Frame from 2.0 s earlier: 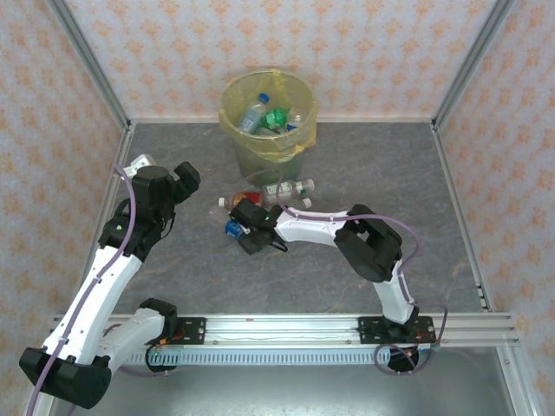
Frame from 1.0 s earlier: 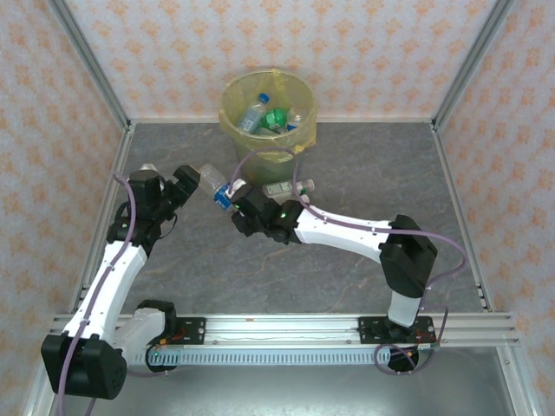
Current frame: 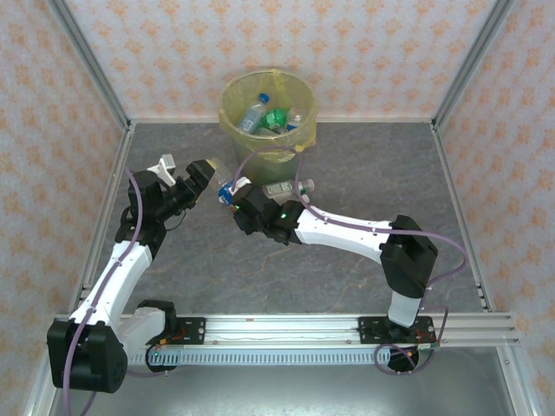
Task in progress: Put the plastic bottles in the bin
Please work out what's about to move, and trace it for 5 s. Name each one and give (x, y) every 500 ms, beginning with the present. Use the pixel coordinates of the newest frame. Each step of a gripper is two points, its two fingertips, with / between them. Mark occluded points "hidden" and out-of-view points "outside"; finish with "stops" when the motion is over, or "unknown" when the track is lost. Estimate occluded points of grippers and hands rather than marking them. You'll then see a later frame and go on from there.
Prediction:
clear bottle with blue label: (225, 185) (225, 185) (225, 184) (225, 159) (223, 120) (243, 101) (261, 107) (265, 127) stops
robot's left gripper: (204, 183)/(214, 166) (212, 189)/(222, 172) (227, 184)/(234, 176) (223, 162)/(230, 154) (219, 114)/(226, 106) (235, 82)/(246, 73) (237, 91)/(263, 76) (227, 93)/(257, 80) (211, 126)/(240, 114) (201, 143)/(229, 128) (196, 179)/(219, 158)
robot's right gripper: (242, 213)/(249, 208) (243, 211)/(250, 206) (242, 216)/(249, 211) (242, 210)/(267, 198) (268, 177)/(305, 172) (307, 160)/(345, 165) (312, 156)/(348, 165) (293, 157)/(328, 167) (300, 159)/(330, 173) (311, 162)/(341, 172) (312, 163)/(343, 170)

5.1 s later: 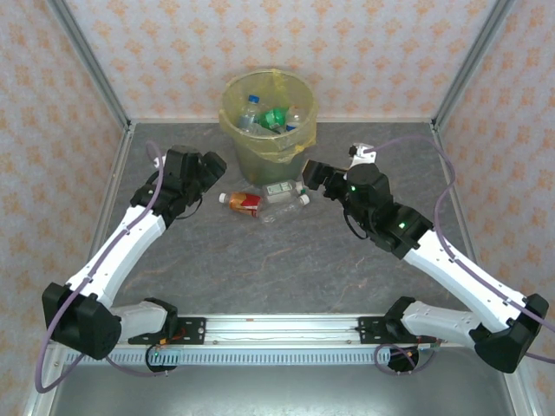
bottle with red and gold label: (245, 204) (245, 204) (245, 204) (245, 204) (245, 204) (245, 204) (235, 191) (233, 154) (242, 107) (278, 94) (270, 107)
robot's left gripper: (196, 185)/(217, 163) (193, 202)/(207, 178) (207, 210)/(219, 190) (214, 208)/(223, 190) (221, 204)/(228, 189) (225, 198)/(227, 192) (213, 185)/(215, 180) (192, 151)/(194, 146) (208, 93)/(211, 88) (248, 78)/(252, 73) (246, 90)/(265, 68)
robot's right gripper: (312, 163)/(343, 170) (311, 161)/(343, 168) (311, 160)/(343, 167) (315, 159)/(346, 167) (318, 161)/(349, 169) (318, 162)/(349, 170) (318, 162)/(349, 170) (318, 162)/(349, 169) (318, 161)/(349, 168) (325, 158)/(356, 166) (327, 161)/(358, 169)

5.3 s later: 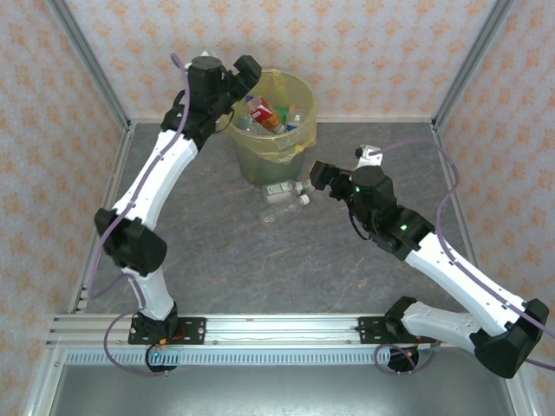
clear unlabelled bottle with white cap: (284, 209) (284, 209) (284, 209) (284, 209) (284, 209) (284, 209) (284, 209) (284, 211) (291, 206) (329, 169) (340, 101)
robot's left gripper: (231, 89)/(252, 66) (204, 133)/(227, 112) (208, 179)/(235, 164) (233, 203)/(262, 193) (243, 203)/(273, 195) (242, 204)/(272, 195) (240, 203)/(270, 193) (238, 203)/(269, 194) (232, 194)/(264, 184) (213, 167)/(247, 153) (211, 161)/(245, 147)
robot's right gripper: (319, 163)/(351, 170) (316, 169)/(344, 179) (320, 181)/(335, 196) (312, 187)/(323, 201) (309, 194)/(316, 206) (306, 197)/(312, 209) (303, 195)/(308, 205) (300, 195)/(303, 202) (313, 187)/(315, 192) (354, 152)/(358, 158) (372, 84)/(375, 91)

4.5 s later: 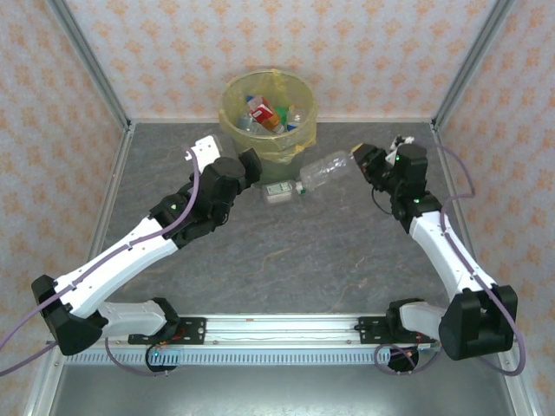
clear unlabelled bottle with white cap: (329, 169) (340, 101) (313, 79) (287, 66) (285, 80) (283, 95) (283, 99) stops
robot's left gripper: (213, 167)/(247, 153) (211, 161)/(245, 147) (202, 163)/(234, 146) (197, 168)/(229, 150) (196, 170)/(228, 152) (205, 169)/(239, 154) (207, 168)/(241, 153) (207, 168)/(240, 153) (218, 171)/(252, 158) (255, 175)/(290, 170) (255, 166)/(292, 161)
robot's right gripper: (355, 150)/(358, 156) (372, 84)/(375, 91) (344, 66)/(348, 72) (310, 52)/(316, 59) (296, 59)/(313, 71) (303, 48)/(321, 59) (287, 58)/(303, 67) (281, 77)/(297, 85) (301, 70)/(319, 78) (348, 126)/(362, 138) (338, 164)/(345, 179)

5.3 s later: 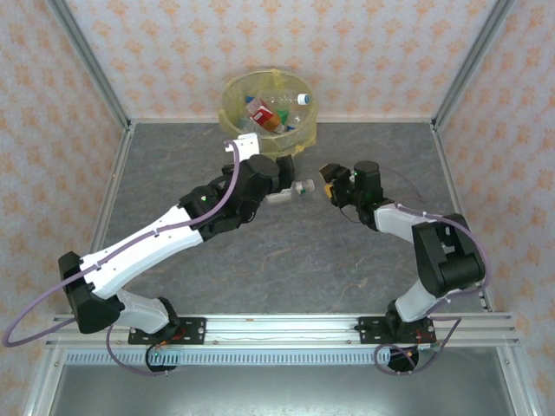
clear bottle with white and green label: (287, 191) (286, 192) (286, 193) (287, 195) (302, 189) (315, 160) (300, 119) (275, 110) (282, 113) (288, 117) (291, 119)
robot's left gripper: (245, 163)/(282, 158) (227, 169)/(265, 162) (223, 172)/(260, 165) (215, 179)/(252, 172) (196, 186)/(232, 176) (184, 169)/(220, 156) (179, 151)/(217, 139) (172, 153)/(210, 140) (173, 153)/(211, 141) stops
robot's right gripper: (321, 172)/(326, 186) (307, 177)/(310, 192) (298, 173)/(301, 188) (296, 177)/(299, 187) (312, 170)/(316, 178) (349, 131)/(353, 139) (342, 76)/(347, 85) (287, 82)/(294, 89) (288, 86)/(302, 97) (296, 76)/(309, 85) (291, 76)/(304, 84)

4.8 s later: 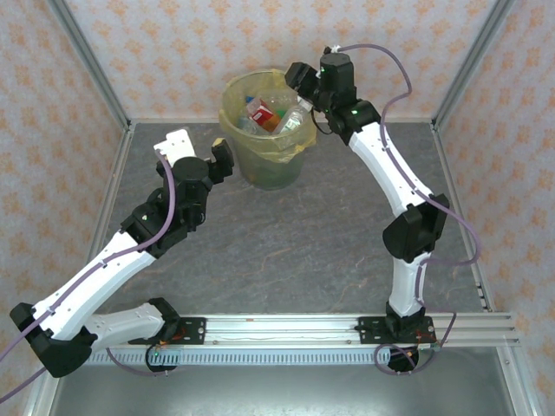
bottle with red and gold label: (265, 117) (263, 117) (262, 118) (261, 118) (260, 118) (259, 118) (257, 120) stops
clear unlabelled bottle with white cap: (282, 101) (281, 103) (280, 105) (279, 104) (277, 103) (276, 104) (274, 107) (271, 110) stops
clear bottle with white and green label: (292, 119) (288, 119) (286, 118) (285, 117) (283, 116) (281, 116) (276, 121) (275, 127) stops
bin with yellow liner: (269, 128) (269, 128) (269, 128) (268, 128) (267, 128) (266, 128) (264, 131) (261, 135) stops
robot's left gripper: (178, 153)/(216, 141) (177, 153)/(215, 141) (179, 153)/(217, 141) (202, 137)/(239, 127) (203, 132)/(240, 123) (201, 131)/(238, 122) (204, 133)/(240, 123) (206, 133)/(242, 123) (206, 138)/(242, 128) (201, 135)/(236, 124) (146, 159)/(179, 141)
robot's right gripper: (291, 72)/(305, 80) (283, 83)/(296, 91) (276, 84)/(289, 91) (298, 69)/(310, 76) (289, 74)/(300, 80) (287, 74)/(297, 80) (279, 81)/(290, 87) (278, 95)/(290, 100) (279, 90)/(291, 95) (290, 86)/(306, 92) (350, 128)/(375, 140)

